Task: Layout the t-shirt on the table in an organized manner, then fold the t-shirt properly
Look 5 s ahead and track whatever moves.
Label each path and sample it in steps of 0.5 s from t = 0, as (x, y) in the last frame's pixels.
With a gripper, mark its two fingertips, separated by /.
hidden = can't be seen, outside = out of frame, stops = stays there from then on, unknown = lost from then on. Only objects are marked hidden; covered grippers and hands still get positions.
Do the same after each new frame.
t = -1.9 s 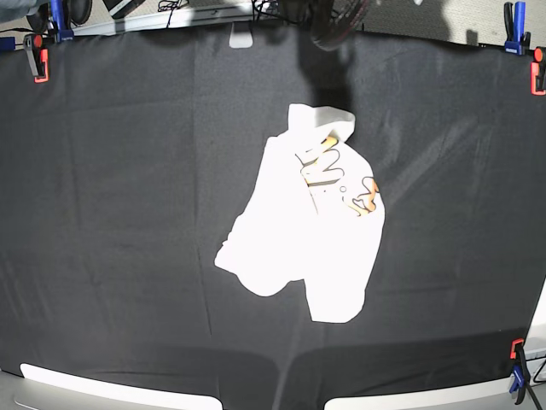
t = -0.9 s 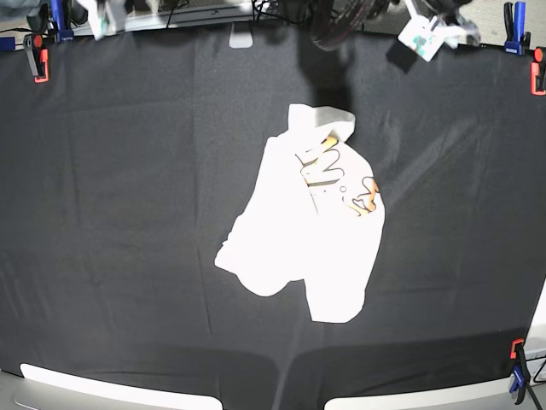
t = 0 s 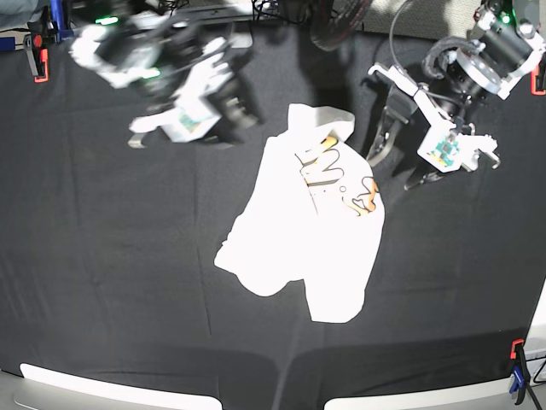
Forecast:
white printed t-shirt: (307, 215) (307, 215) (307, 215) (303, 212) (242, 208) (168, 174) (147, 167) stops
robot's left gripper: (405, 179)/(374, 158) (405, 179)/(374, 158) (405, 179)/(374, 158) (405, 179)/(374, 158) (405, 178)/(374, 157) (396, 177)/(365, 155) (379, 187)/(347, 168) (356, 214)/(334, 211) (292, 230)/(272, 234) (263, 219)/(243, 223) (232, 182)/(213, 180)
robot's right gripper: (249, 126)/(230, 145) (287, 147)/(266, 163) (284, 154)/(264, 170) (228, 168)/(227, 169) (56, 190)/(54, 191) outside outside outside stops

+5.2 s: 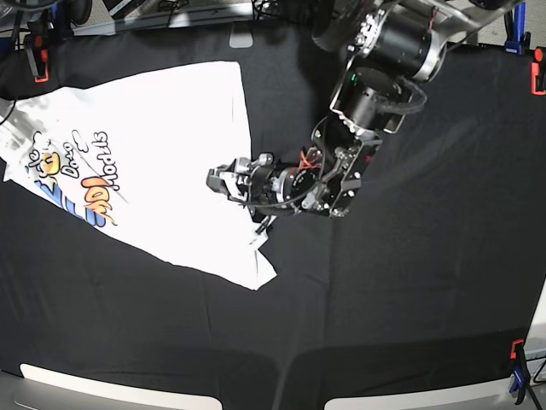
white printed t-shirt: (147, 167) (155, 154) (172, 157) (197, 151) (211, 147) (209, 146) (212, 145) (220, 126) (220, 126) (221, 124) (223, 121)
robot's left gripper: (225, 160)/(225, 160) (250, 133)/(250, 133) (295, 146)/(295, 146) (380, 110)/(380, 110) (316, 88)/(316, 88) (329, 129)/(329, 129) (370, 104)/(370, 104) (388, 81)/(388, 81) (392, 87)/(379, 75) stops
robot's right gripper: outside outside outside outside outside (70, 128)/(54, 126) (173, 114)/(150, 123) (161, 192)/(136, 200) (186, 243)/(164, 246) (192, 230)/(189, 230) (97, 211)/(96, 211)

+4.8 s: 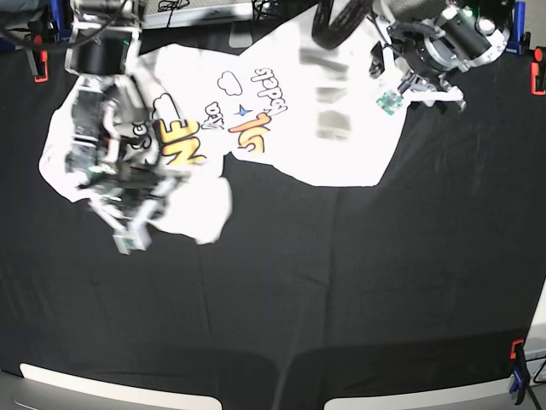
white printed t-shirt: (221, 123) (226, 117) (228, 115) (229, 115) (229, 116) (229, 116) (229, 116) (227, 115) (220, 109) stops
robot's left gripper: (392, 90)/(376, 76) (388, 80)/(372, 66) (377, 112)/(360, 97) (385, 204)/(367, 192) (365, 172)/(350, 164) (368, 186)/(353, 178) (364, 176)/(349, 168) (362, 189)/(361, 188) (325, 165)/(324, 165) (299, 91)/(287, 72) (283, 99)/(269, 78)
robot's right gripper: (151, 213)/(150, 213) (55, 157)/(54, 157) (67, 142)/(42, 142) (70, 144)/(46, 143) (70, 148)/(45, 147) stops

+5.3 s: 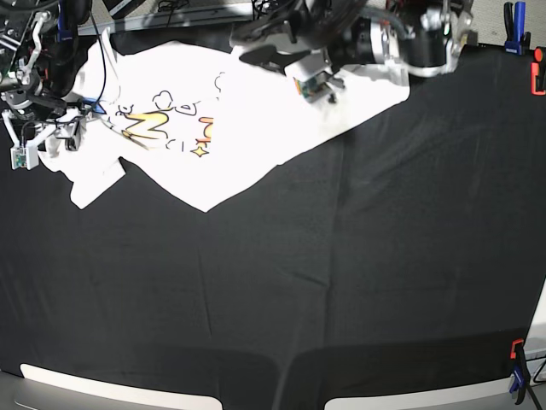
white printed t-shirt: (218, 109) (218, 109) (218, 109) (219, 110) (222, 113) (226, 117) (230, 120) (234, 122) stops
robot's left gripper: (245, 55)/(239, 40) (234, 51)/(227, 37) (232, 59)/(221, 36) (273, 76)/(264, 54) (289, 66)/(288, 64) (308, 104)/(308, 102) (345, 115)/(345, 113) (369, 175)/(350, 151) (363, 166)/(342, 142) (308, 120)/(293, 95) (325, 138)/(307, 114)
robot's right gripper: (71, 149)/(47, 149) (68, 168)/(44, 167) stops

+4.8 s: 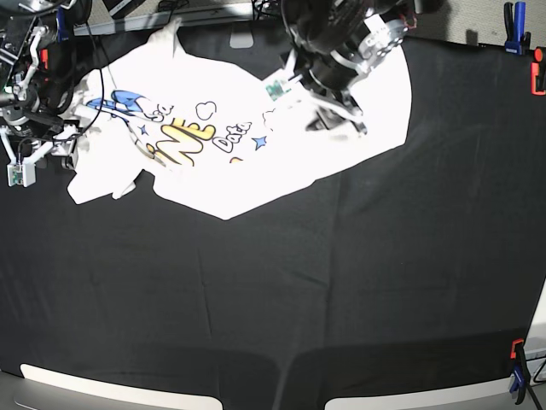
robot's left gripper: (314, 134)/(297, 110) (329, 152)/(310, 127) (301, 120)/(282, 92) (310, 114)/(294, 90) (332, 132)/(316, 110) (325, 140)/(308, 122) (323, 130)/(309, 112) (292, 103)/(279, 83) (326, 136)/(315, 122) (314, 133)/(314, 132) (302, 136)/(301, 135)
robot's right gripper: (69, 167)/(44, 166) (69, 167)/(44, 166) (69, 166)/(44, 165) (69, 166)/(44, 165) (69, 167)/(44, 166) (70, 168)/(45, 166) (70, 168)/(45, 166) (69, 168)/(45, 166) (70, 168)/(45, 166) (70, 168)/(45, 166) (81, 171)/(57, 169)

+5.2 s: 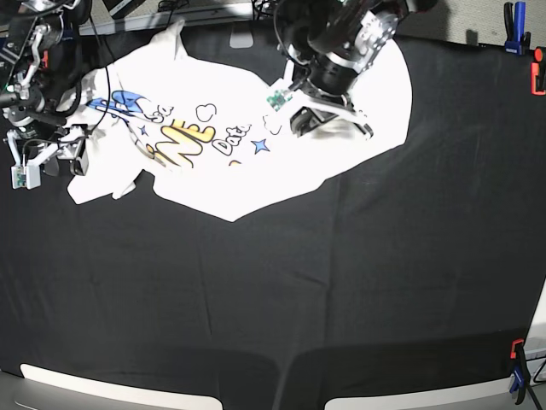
robot's left gripper: (304, 137)/(303, 136) (321, 159)/(320, 158) (320, 163)/(319, 162) (322, 166)/(315, 159) (323, 167)/(316, 160) (322, 164)/(315, 157) (328, 167)/(312, 151) (326, 181)/(309, 165) (324, 174)/(308, 158) (326, 181)/(311, 165) (331, 185)/(321, 173)
robot's right gripper: (79, 174)/(54, 173) (78, 174)/(54, 173) (85, 173)/(60, 175) (85, 174)/(61, 176) (85, 174)/(61, 176) (91, 174)/(67, 175) stops

